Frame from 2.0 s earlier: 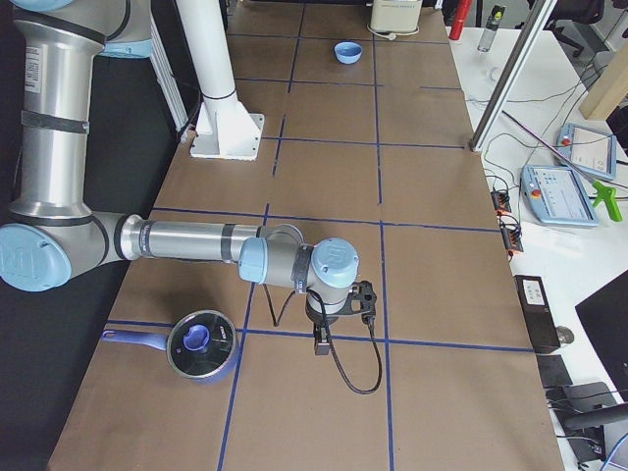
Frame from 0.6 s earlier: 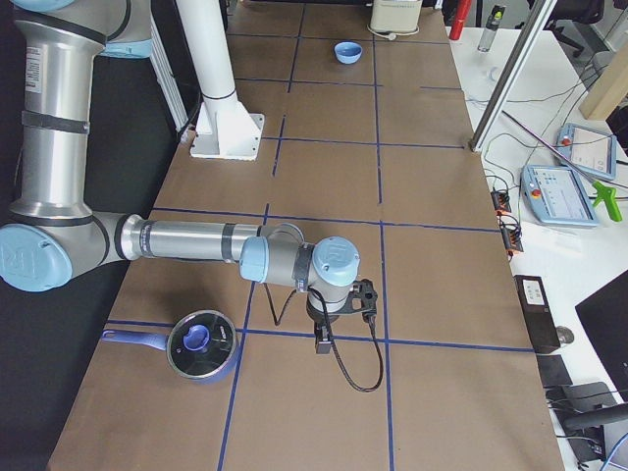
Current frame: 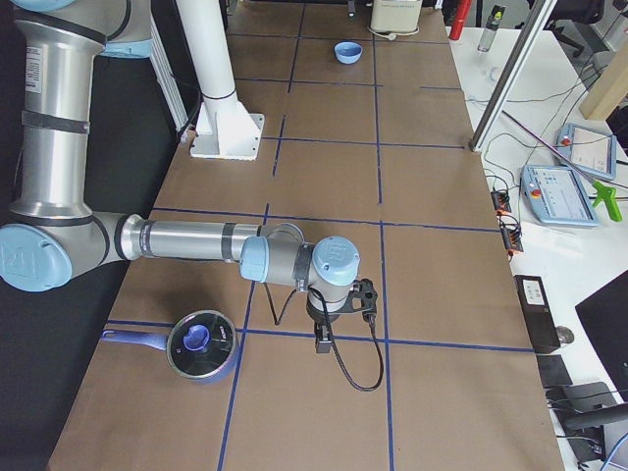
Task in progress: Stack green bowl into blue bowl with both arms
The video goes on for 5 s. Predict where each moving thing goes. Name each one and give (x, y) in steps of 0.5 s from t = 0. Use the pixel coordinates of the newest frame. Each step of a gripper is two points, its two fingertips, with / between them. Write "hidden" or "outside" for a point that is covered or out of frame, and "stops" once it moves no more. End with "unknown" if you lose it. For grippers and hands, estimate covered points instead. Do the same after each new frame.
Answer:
blue bowl: (347, 52) (347, 52) (348, 52) (358, 54) (361, 69) (354, 110) (349, 126) (347, 131) stops
left gripper: (323, 352)/(323, 346) (322, 353)/(322, 347) (322, 353)/(322, 347) (321, 353)/(321, 347) (321, 353)/(321, 347) (322, 353)/(322, 347) (324, 351)/(324, 345) (328, 347)/(328, 341) (332, 341)/(332, 335) (338, 322)/(338, 316) (338, 302)/(338, 295)
right gripper: (351, 17)/(351, 13) (350, 32)/(350, 28) (349, 47)/(349, 42) (356, 48)/(356, 44) (358, 63)/(358, 59) (349, 103)/(349, 99) (346, 116)/(346, 112) (346, 115)/(346, 110) (347, 109)/(347, 104) (351, 71)/(351, 66) (353, 50)/(353, 46)

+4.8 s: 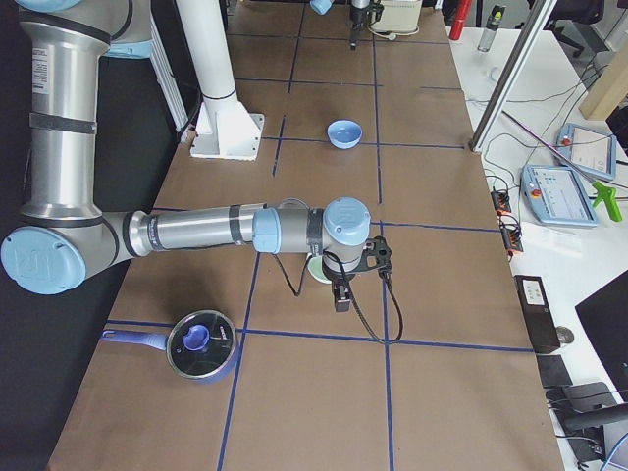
green bowl: (329, 263) (329, 263) (329, 260) (328, 256) (328, 251) (332, 223) (340, 172) (348, 121) (348, 123) (347, 127) (346, 130)
left gripper: (341, 311)/(341, 305) (334, 291)/(334, 283) (329, 283)/(329, 275) (327, 283)/(327, 275) (324, 283)/(324, 276) (326, 253)/(326, 246) (332, 194)/(333, 189) (337, 135)/(339, 132) (337, 138)/(339, 133) (336, 141)/(338, 136) (336, 144)/(338, 139)

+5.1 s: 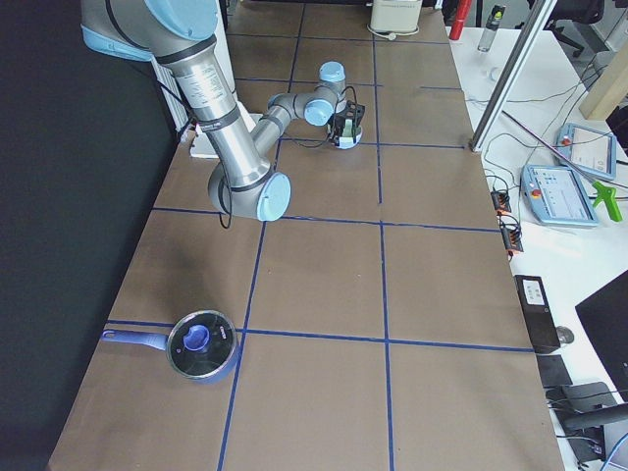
left gripper: (336, 144)/(338, 139) (346, 152)/(347, 147) (360, 182)/(359, 177) (375, 227)/(375, 222) (376, 269)/(375, 264) (349, 307)/(348, 302) (322, 346)/(322, 340) (317, 353)/(317, 347) stops

